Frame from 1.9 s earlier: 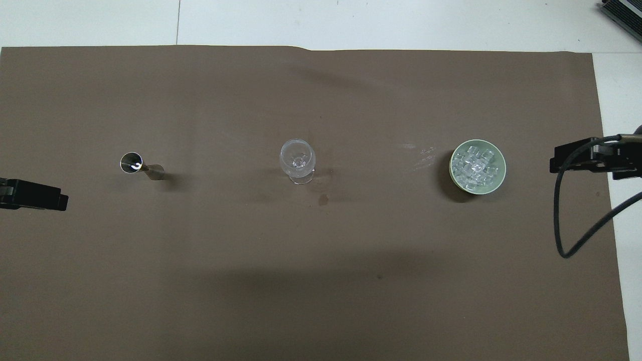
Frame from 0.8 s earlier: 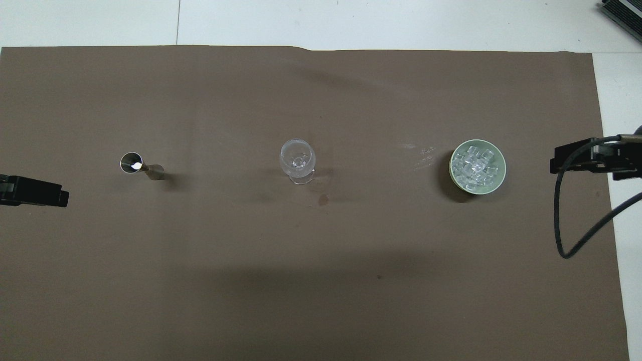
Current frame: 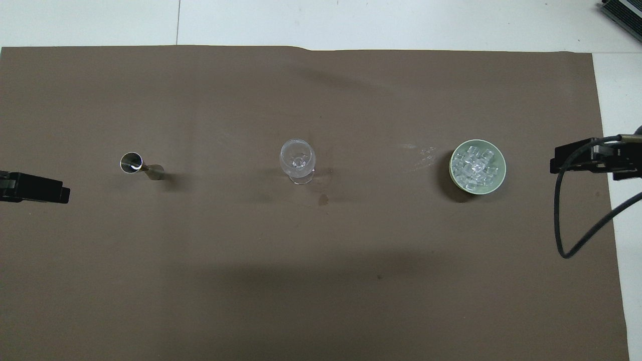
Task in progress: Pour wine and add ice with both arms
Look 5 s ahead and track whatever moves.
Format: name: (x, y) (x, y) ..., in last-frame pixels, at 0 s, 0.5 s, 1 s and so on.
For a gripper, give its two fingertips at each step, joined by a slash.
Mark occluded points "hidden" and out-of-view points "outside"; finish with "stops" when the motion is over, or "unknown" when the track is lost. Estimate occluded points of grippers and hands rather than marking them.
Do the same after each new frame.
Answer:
robot's left gripper: (63, 195)/(3, 192) (63, 196)/(3, 192) (65, 194)/(5, 190) (67, 192)/(7, 188) (72, 186)/(15, 184) (79, 171)/(26, 177) (73, 158)/(27, 186) (81, 150)/(47, 189) (90, 150)/(61, 191) (86, 152)/(62, 193) (79, 152)/(61, 191)

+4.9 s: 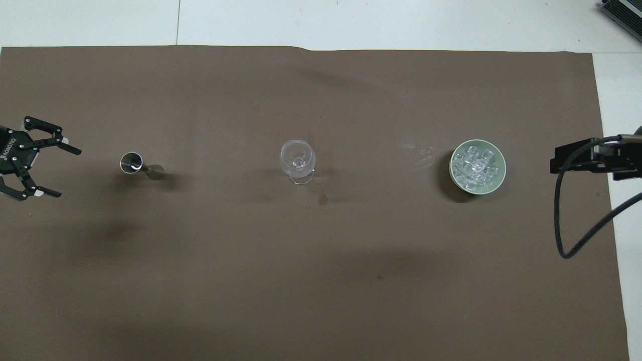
robot's left gripper: (78, 154)/(59, 193) (80, 143)/(67, 182) (79, 137)/(70, 175) (84, 135)/(75, 173) (108, 134)/(100, 172) (114, 145)/(107, 181) (126, 146)/(120, 182) (134, 152)/(128, 188) (137, 151)/(131, 187) (142, 151)/(135, 187) (146, 152)/(140, 186)

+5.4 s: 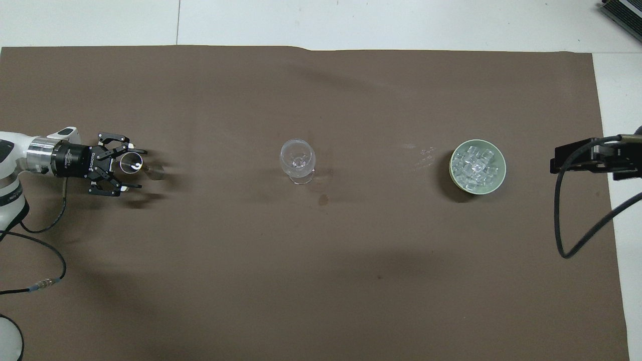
steel jigger: (141, 166) (141, 166) (141, 166) (141, 166) (141, 168) (140, 168) (140, 168) (135, 162) (131, 154) (134, 147) (167, 143)
robot's left gripper: (145, 153)/(139, 185) (146, 155)/(141, 183) (146, 157)/(142, 182) (146, 160)/(143, 180) (147, 162)/(144, 177) (147, 165)/(145, 175) (145, 163)/(143, 174) (138, 154)/(137, 165) (138, 146)/(136, 157) (151, 143)/(149, 154) (180, 138)/(179, 150)

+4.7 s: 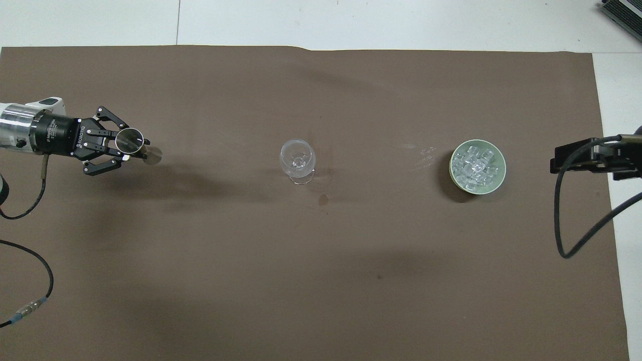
steel jigger: (138, 146) (181, 141) (203, 138) (223, 128) (235, 124) (252, 128) (261, 133) (268, 138) (273, 143) (276, 149) (277, 152)
robot's left gripper: (163, 140)/(160, 152) (189, 137)/(188, 149) (216, 131)/(216, 143) (230, 122)/(230, 135) (242, 120)/(243, 132) (255, 123)/(256, 136) (263, 129)/(264, 142) (268, 135)/(269, 147) (272, 141)/(272, 153) (274, 146)/(274, 158) (270, 146)/(270, 158)

